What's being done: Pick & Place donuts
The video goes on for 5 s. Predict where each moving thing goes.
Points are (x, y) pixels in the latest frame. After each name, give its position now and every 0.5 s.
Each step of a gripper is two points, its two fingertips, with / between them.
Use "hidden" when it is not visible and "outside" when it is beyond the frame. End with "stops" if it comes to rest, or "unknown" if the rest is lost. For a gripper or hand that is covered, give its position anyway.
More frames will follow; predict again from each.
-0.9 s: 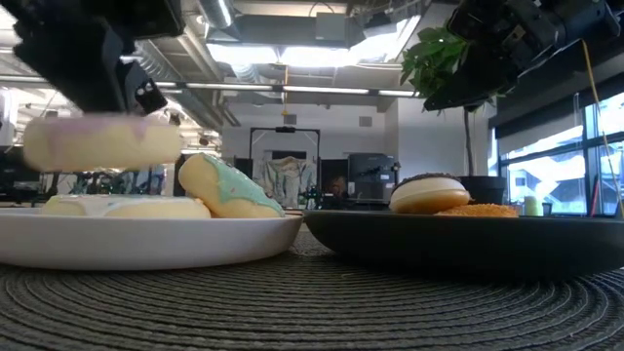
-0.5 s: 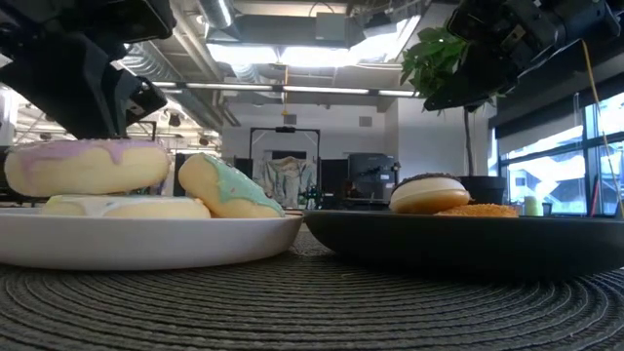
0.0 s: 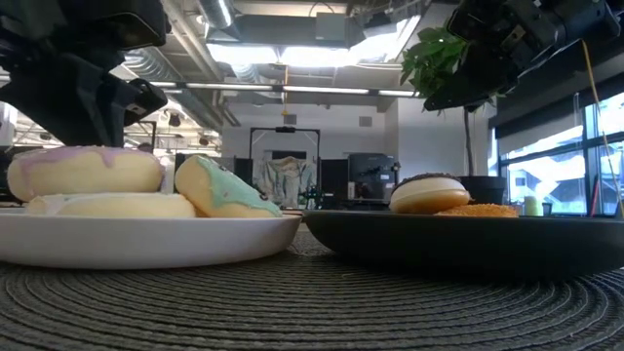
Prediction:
robot's left gripper: (118, 170)/(113, 170) (126, 171)/(107, 169) (142, 155)/(122, 157) (103, 134)/(77, 123) (82, 146)/(49, 129) (98, 156)/(69, 141) (230, 63)/(225, 54) (241, 68)/(235, 57) (200, 67)/(197, 58) (180, 71)/(179, 61) (177, 104)/(177, 95)
robot's right gripper: (426, 105)/(425, 107) (426, 105)/(425, 107) (426, 105)/(425, 107) (426, 105)/(425, 107) (426, 105)/(425, 107) (426, 105)/(425, 107) (426, 105)/(425, 106) (451, 112)/(449, 114) (486, 67)/(483, 70) (506, 59)/(503, 61) (514, 55)/(511, 58)

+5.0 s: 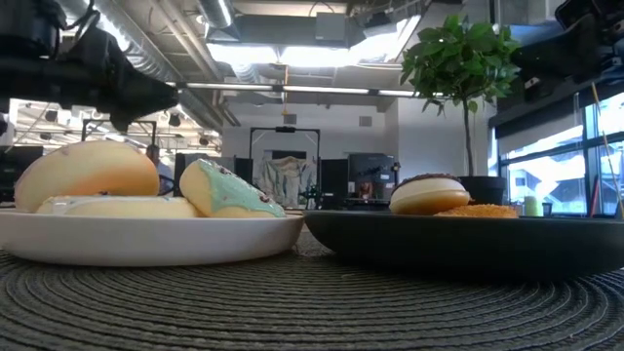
robot's right gripper: (514, 55)/(511, 58) (511, 60)/(508, 63) (490, 71)/(488, 73) (484, 90)/(483, 91) stops

